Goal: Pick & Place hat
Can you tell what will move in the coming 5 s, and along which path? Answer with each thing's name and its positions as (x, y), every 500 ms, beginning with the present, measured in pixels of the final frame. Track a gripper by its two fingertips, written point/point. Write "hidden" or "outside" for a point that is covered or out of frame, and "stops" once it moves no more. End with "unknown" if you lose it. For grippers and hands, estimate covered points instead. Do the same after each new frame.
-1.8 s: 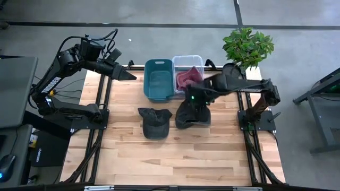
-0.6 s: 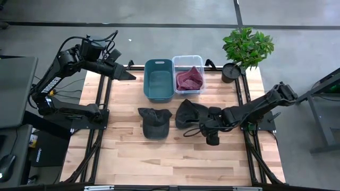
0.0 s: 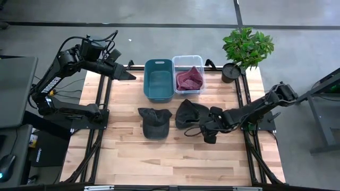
dark gray baseball cap: (192, 114) (192, 114) (192, 113) (192, 113) (191, 112) (188, 113) (187, 113) (185, 108) (183, 97) (181, 84) (180, 78)
robot's left gripper: (133, 78)/(136, 78) (133, 78)/(136, 78) (133, 77)/(136, 78) (132, 77)/(136, 78) (133, 77)/(136, 78) (132, 78)/(136, 78) (132, 78)/(136, 78) (132, 77)/(136, 77) (132, 77)/(136, 77) (137, 78)/(140, 77) (149, 75)/(154, 72)
robot's right gripper: (206, 129)/(207, 122) (208, 129)/(210, 122) (205, 126)/(207, 119) (203, 125)/(205, 119) (203, 124)/(203, 123) (201, 124)/(201, 124) (201, 124)/(201, 124) (202, 122)/(202, 122) (199, 111)/(199, 111) (199, 98)/(199, 98) (196, 92)/(196, 91)

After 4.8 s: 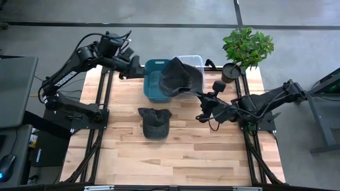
dark gray baseball cap: (180, 78) (180, 77) (180, 76) (179, 76) (178, 77) (174, 81) (166, 87) (158, 93) (155, 95) (156, 85) (158, 69)
robot's left gripper: (144, 77)/(148, 74) (155, 76)/(160, 72) (164, 80)/(168, 77) (165, 81)/(169, 79) (166, 81)/(166, 81) (166, 81)/(166, 81) (164, 82)/(164, 82) (156, 92)/(156, 92) (154, 91)/(154, 91) (154, 85)/(154, 85) (158, 63)/(158, 63)
robot's right gripper: (197, 93)/(197, 93) (196, 91)/(196, 91) (196, 90)/(196, 90) (195, 90)/(196, 90) (195, 90)/(195, 90) (192, 93)/(194, 88) (193, 94)/(196, 87) (193, 101)/(196, 94) stops

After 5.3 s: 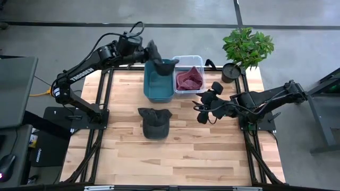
dark gray baseball cap: (160, 62) (158, 61) (159, 61) (161, 66) (160, 76) (159, 85) (158, 90) stops
robot's left gripper: (156, 53)/(156, 53) (153, 49)/(153, 49) (153, 52)/(153, 52) (154, 56)/(154, 56) (157, 71)/(157, 71) (155, 84)/(156, 83) (153, 86)/(159, 83) (152, 87)/(160, 83) (147, 83)/(152, 82) (149, 89)/(149, 89) (153, 83)/(153, 83)

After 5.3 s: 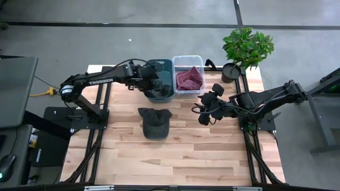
robot's left gripper: (150, 88)/(150, 88) (143, 95)/(143, 95) (152, 85)/(152, 85) (149, 94)/(149, 94) (148, 90)/(148, 90) (145, 99)/(145, 99) (145, 105)/(145, 105) (152, 95)/(152, 95) (152, 87)/(152, 87) (152, 87)/(152, 87) (149, 89)/(149, 89)

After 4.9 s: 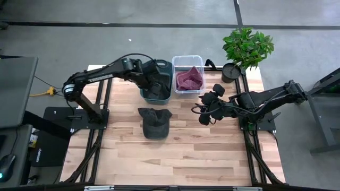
robot's left gripper: (149, 88)/(149, 88) (146, 103)/(146, 103) (148, 118)/(148, 118) (136, 116)/(136, 116) (135, 115)/(135, 115) (138, 111)/(143, 112) (134, 110)/(142, 112) (137, 111)/(146, 114) (143, 112)/(151, 114) (145, 111)/(153, 112) (146, 113)/(151, 114)
robot's right gripper: (196, 104)/(199, 98) (196, 106)/(199, 99) (196, 109)/(199, 103) stops

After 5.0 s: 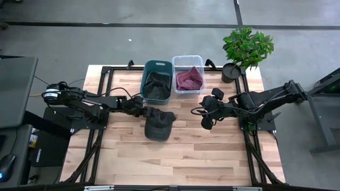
dark gray baseball cap: (159, 124) (158, 125) (158, 126) (160, 121) (162, 107) (163, 92) (164, 76) (161, 71) (161, 72) (162, 74) (163, 76)
robot's left gripper: (146, 113)/(151, 114) (148, 115)/(148, 115) (153, 115)/(153, 115) (157, 113)/(157, 113) (161, 105)/(161, 105) (156, 88)/(156, 88) (153, 72)/(153, 72) (145, 65)/(145, 65) (145, 66)/(145, 66) (146, 69)/(146, 69) (147, 70)/(147, 70)
robot's right gripper: (197, 110)/(200, 104) (197, 110)/(200, 104) (197, 111)/(200, 105) (193, 115)/(195, 108) (189, 115)/(190, 108) (185, 108)/(187, 102) (183, 98)/(185, 92) (180, 87)/(182, 79) (179, 85)/(181, 77) (175, 90)/(175, 81) (174, 90)/(174, 85)

